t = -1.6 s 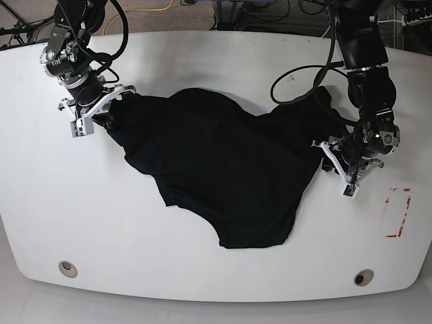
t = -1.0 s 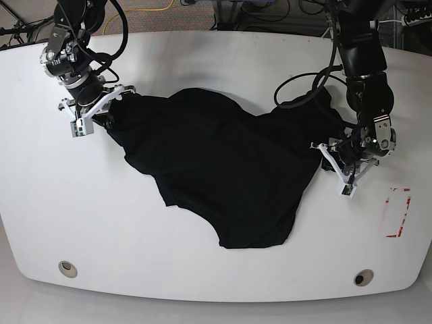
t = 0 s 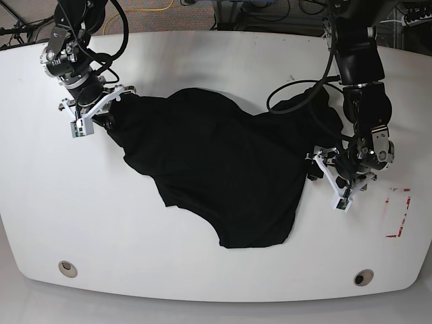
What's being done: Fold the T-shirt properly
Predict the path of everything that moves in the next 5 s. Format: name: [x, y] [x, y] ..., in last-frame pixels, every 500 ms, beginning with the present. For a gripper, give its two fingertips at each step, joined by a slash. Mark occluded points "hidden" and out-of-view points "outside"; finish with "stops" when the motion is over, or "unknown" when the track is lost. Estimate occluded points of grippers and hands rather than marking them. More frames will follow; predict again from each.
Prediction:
robot's left gripper: [334, 187]/[311, 180] [334, 173]/[311, 166] [340, 172]/[317, 166] [354, 174]/[323, 165] [370, 159]/[340, 151] [362, 143]/[334, 134] [355, 142]/[327, 133] [343, 142]/[324, 135] [329, 141]/[328, 141] [342, 138]/[341, 138] [357, 155]/[356, 155]
robot's right gripper: [116, 131]/[115, 131] [119, 127]/[118, 127] [118, 132]/[117, 132] [118, 133]/[118, 133] [118, 133]/[118, 133] [118, 133]/[118, 133] [118, 133]/[118, 133] [122, 132]/[121, 132] [122, 132]/[121, 132] [120, 135]/[119, 135] [119, 144]/[118, 144]

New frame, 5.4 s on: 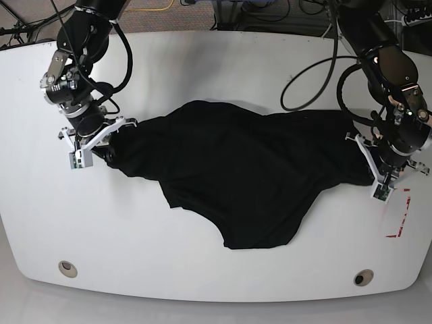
black T-shirt: [242, 165] [260, 189] [253, 224] [246, 271] [179, 246] [165, 211] stops
robot's left gripper: [372, 180]/[371, 180] [394, 232]/[393, 232] [411, 285]/[410, 284] outside outside [404, 289]/[403, 289] [350, 218]/[332, 212] [328, 190]/[299, 184] [304, 179]/[278, 175] [282, 183]/[257, 178] [268, 188]/[243, 185]
robot's right gripper: [116, 163]/[115, 163] [103, 201]/[102, 201] [76, 252]/[75, 252] [49, 312]/[48, 312] outside [47, 259]/[46, 259] [58, 237]/[57, 237] [61, 230]/[60, 230] [66, 227]/[65, 227] [68, 223]/[67, 223] [69, 221]/[68, 221]

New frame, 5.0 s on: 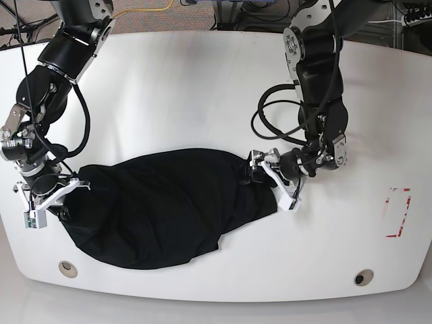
black T-shirt: [167, 208] [167, 208] [167, 209] [173, 208] [193, 204] [213, 202] [231, 240] [243, 278] [243, 310] [238, 262] [227, 208]
robot's left gripper: [268, 188]/[243, 185] [262, 193]/[239, 194] [258, 189]/[257, 189] [268, 192]/[267, 192] [307, 209]/[306, 209] [352, 247]/[350, 247] [398, 293]/[397, 292] outside outside outside [402, 242]/[401, 242]
robot's right gripper: [69, 221]/[68, 221] [69, 221]/[68, 221] [69, 221]/[68, 221] [70, 221]/[69, 221] [75, 219]/[74, 218] [77, 241]/[76, 241] [52, 286]/[52, 286] outside outside [31, 297]/[30, 296] [53, 211]/[53, 211]

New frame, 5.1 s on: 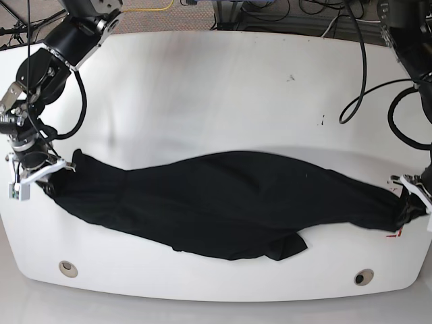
black T-shirt: [226, 200] [218, 173] [220, 166] [227, 157] [234, 147] [242, 142] stops
robot's left gripper: [399, 232]/[398, 232] [387, 175]/[386, 175] [387, 144]/[386, 144] [397, 117]/[396, 117] [406, 107]/[404, 107] [415, 110]/[414, 110] [415, 111]/[414, 111] [415, 111]/[414, 111] [415, 111]/[414, 111] [415, 114]/[414, 114] [416, 121]/[415, 121]
robot's right gripper: [54, 201]/[53, 201] [72, 155]/[71, 155] [79, 128]/[78, 128] [85, 108]/[84, 108] [94, 96]/[92, 96] [115, 107]/[82, 101] [110, 148]/[79, 142] [124, 184]/[100, 179] [137, 187]/[115, 182] [137, 188]/[125, 185] [129, 184]/[128, 184]

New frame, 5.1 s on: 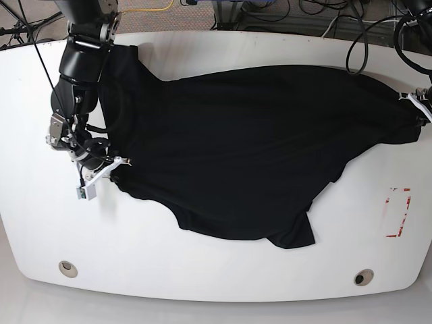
black T-shirt: [243, 142] [233, 160] [234, 203] [242, 262] [239, 277] [219, 226] [243, 170] [250, 152] [253, 141] [253, 138] [252, 137]
robot's left gripper: [417, 129]/[416, 129] [424, 174]/[423, 174] outside outside outside outside [421, 179]/[420, 179] [416, 138]/[415, 138] [417, 119]/[416, 119] [416, 116]/[415, 116] [414, 112]/[413, 112]
robot's right gripper: [123, 183]/[122, 183] [97, 199]/[96, 199] [72, 248]/[71, 248] [54, 323]/[54, 323] outside [52, 247]/[51, 247] [70, 166]/[70, 165] [84, 126]/[83, 125] [93, 109]/[92, 109] [105, 113]/[79, 108] [117, 142]/[84, 142]

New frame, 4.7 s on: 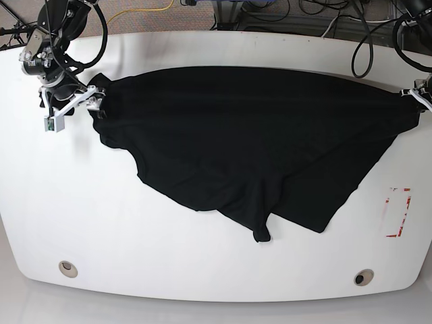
black T-shirt: [253, 137] [252, 136] [252, 136] [252, 136] [252, 136] [251, 137] [249, 139] [246, 142] [221, 157] [206, 202] [225, 262]
robot's left gripper: [416, 116]/[415, 116] [411, 111]/[410, 111] [411, 111]/[410, 111] [411, 111]/[410, 111] [412, 112]/[411, 112] [412, 112]/[411, 112] [411, 112]/[410, 112] [406, 141]/[405, 141] [405, 182]/[404, 182] [415, 255]/[414, 255] outside
robot's right gripper: [105, 120]/[74, 116] [131, 157]/[98, 158] [151, 189]/[122, 188] [165, 191]/[137, 190] [181, 192]/[155, 192] [185, 189]/[173, 190] [181, 189]/[181, 189] [144, 201]/[144, 201] [104, 221]/[103, 221] [78, 282]/[78, 282] outside

